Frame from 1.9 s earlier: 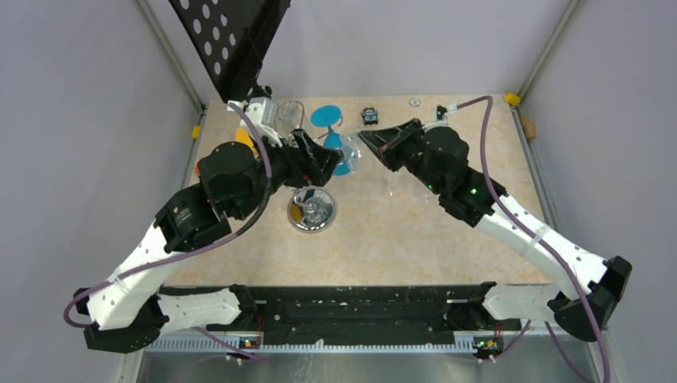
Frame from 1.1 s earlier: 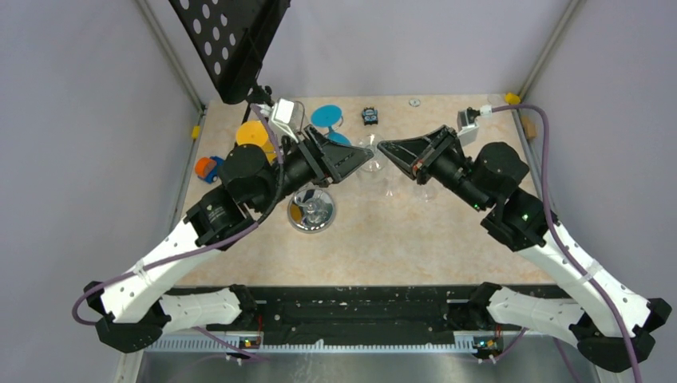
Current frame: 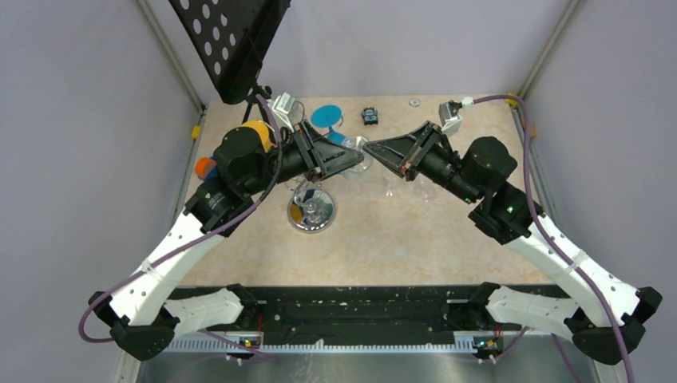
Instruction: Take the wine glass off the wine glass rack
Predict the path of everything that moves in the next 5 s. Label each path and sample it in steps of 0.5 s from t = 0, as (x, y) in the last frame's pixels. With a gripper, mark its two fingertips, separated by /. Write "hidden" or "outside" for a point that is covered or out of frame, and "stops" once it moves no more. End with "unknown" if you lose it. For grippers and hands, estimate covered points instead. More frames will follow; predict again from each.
clear wine glass: (359, 156) (357, 153) (354, 145) (354, 122) (351, 115) (348, 119) (346, 122) (381, 106) (419, 96) (468, 136) (481, 171)
robot's left gripper: (361, 156)/(363, 153) (355, 152)/(356, 151) (353, 145)/(353, 145) (345, 121)/(345, 121) (327, 112)/(327, 112) (314, 115)/(314, 115) (308, 119)/(308, 119) (320, 129)/(294, 114) (321, 135)/(323, 129) (259, 127)/(284, 119) (212, 137)/(246, 121)
robot's right gripper: (365, 146)/(365, 146) (364, 146)/(364, 146) (369, 138)/(375, 146) (393, 132)/(395, 140) (371, 134)/(365, 132) (367, 140)/(365, 138) (366, 142)/(365, 141) (369, 136)/(369, 136) (422, 95)/(422, 95) (482, 123)/(482, 123) (469, 174)/(469, 175)

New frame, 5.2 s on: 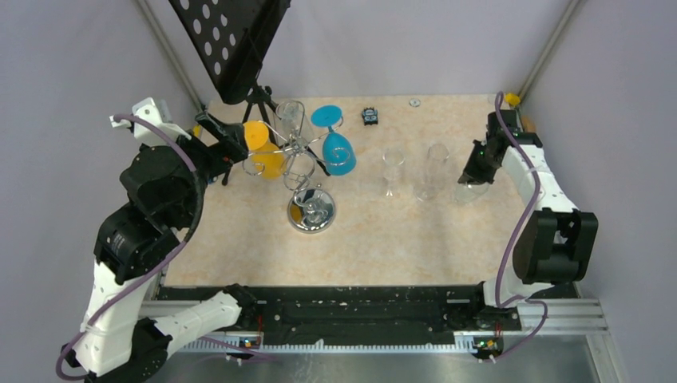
orange wine glass: (262, 150) (262, 150) (262, 150) (262, 150) (262, 150) (262, 150) (262, 151) (256, 143) (252, 136) (259, 137) (265, 143)
robot's left gripper: (206, 140)/(242, 123) (202, 138)/(240, 123) (198, 144)/(235, 127) (201, 162)/(237, 145) (210, 159)/(237, 137) (235, 151)/(245, 136) (242, 144)/(247, 136) (245, 132)/(245, 132) (237, 119)/(237, 119) (245, 118)/(245, 118) (253, 129)/(253, 129)
robot's right gripper: (462, 182)/(462, 182) (460, 181)/(460, 181) (457, 177)/(464, 180) (463, 158)/(473, 163) (465, 147)/(476, 152) (451, 147)/(458, 153) (447, 146)/(455, 151) stops

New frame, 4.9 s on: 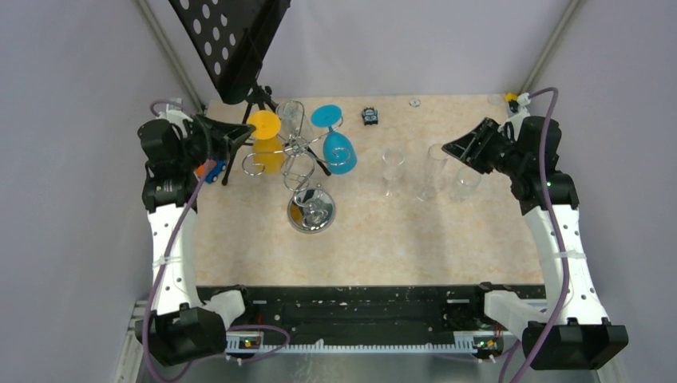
orange wine glass: (267, 141) (255, 149) (229, 157) (239, 142) (271, 131) (323, 114) (382, 99) (401, 97) (411, 81) (459, 77) (503, 142)
robot's left gripper: (252, 125)/(252, 125) (244, 131)/(244, 131) (218, 137)/(218, 137) (223, 137)/(223, 137) (246, 125)/(246, 125) (292, 99)/(292, 99) (344, 87)/(344, 87) (341, 82)/(341, 82) (339, 99)/(324, 85) (323, 111)/(329, 100) (306, 120)/(327, 115)
robot's right gripper: (444, 147)/(451, 152) (445, 147)/(453, 152) (436, 151)/(454, 160) (431, 146)/(451, 155) (423, 139)/(439, 146) (414, 136)/(419, 143) (427, 122)/(415, 123) (435, 115)/(434, 115) (434, 92)/(434, 92) (461, 74)/(461, 74) (497, 134)/(497, 134)

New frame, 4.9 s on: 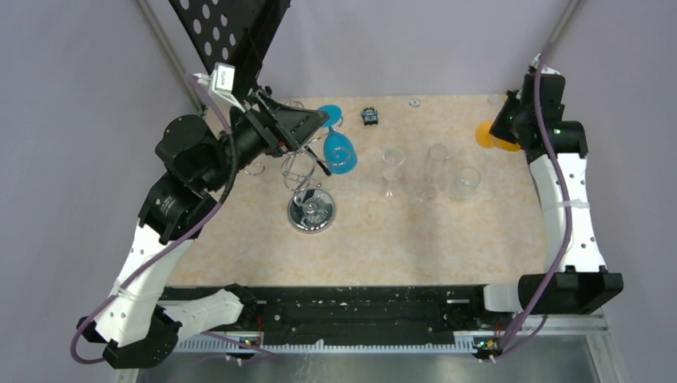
orange wine glass: (501, 135) (508, 170) (502, 182) stops
robot's left gripper: (308, 118)/(327, 112) (298, 121)/(323, 119) (301, 119)/(328, 117) (301, 116)/(328, 114) (314, 104)/(332, 100) (301, 114)/(321, 107) (305, 115)/(321, 110) (311, 119)/(327, 112) (318, 112)/(324, 108) (325, 105)/(325, 105) (315, 114)/(324, 106)
robot's right gripper: (494, 126)/(494, 126) (500, 156)/(500, 156) (491, 171)/(491, 171) (488, 165)/(496, 168) (491, 143)/(501, 147) (481, 151)/(490, 155) (479, 149)/(487, 153) stops

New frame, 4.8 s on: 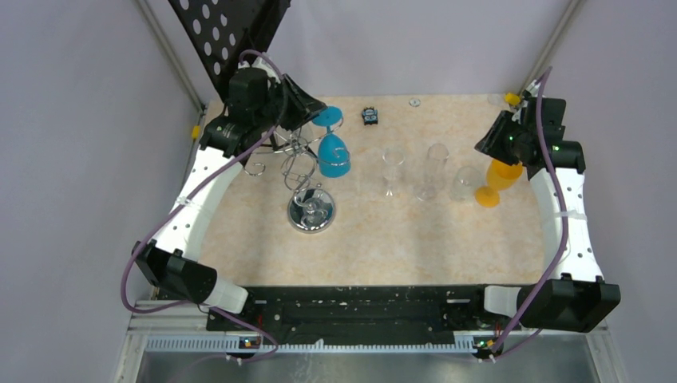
robot's left gripper: (318, 110)/(324, 105) (310, 117)/(321, 109) (314, 119)/(328, 108) (315, 117)/(325, 108) (313, 121)/(327, 113) (314, 117)/(325, 112) (305, 117)/(320, 113) (304, 111)/(319, 106) (329, 113)/(343, 105) (322, 122)/(339, 111) (329, 126)/(346, 116)

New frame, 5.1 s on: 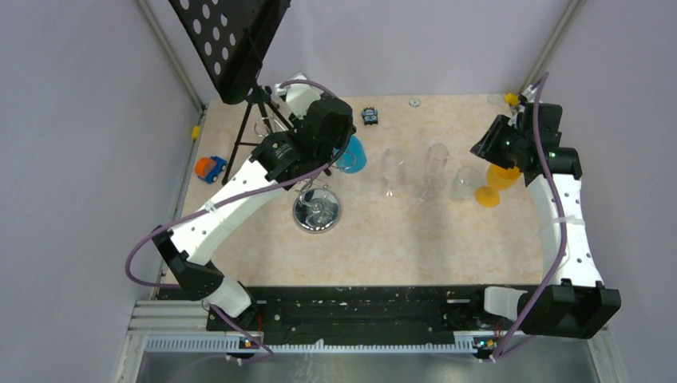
blue wine glass: (346, 141) (344, 145) (343, 144) (330, 137) (334, 143) (345, 140) (349, 145) (343, 147) (339, 142) (331, 137) (328, 137)
robot's left gripper: (328, 127)/(345, 116) (325, 129)/(341, 118) (327, 123)/(336, 116) (335, 113)/(335, 113) (332, 119)/(332, 119) (344, 114)/(344, 114) (349, 120)/(349, 120) (342, 120)/(342, 120) (336, 116)/(336, 116) (324, 112)/(324, 112) (320, 118)/(320, 118)

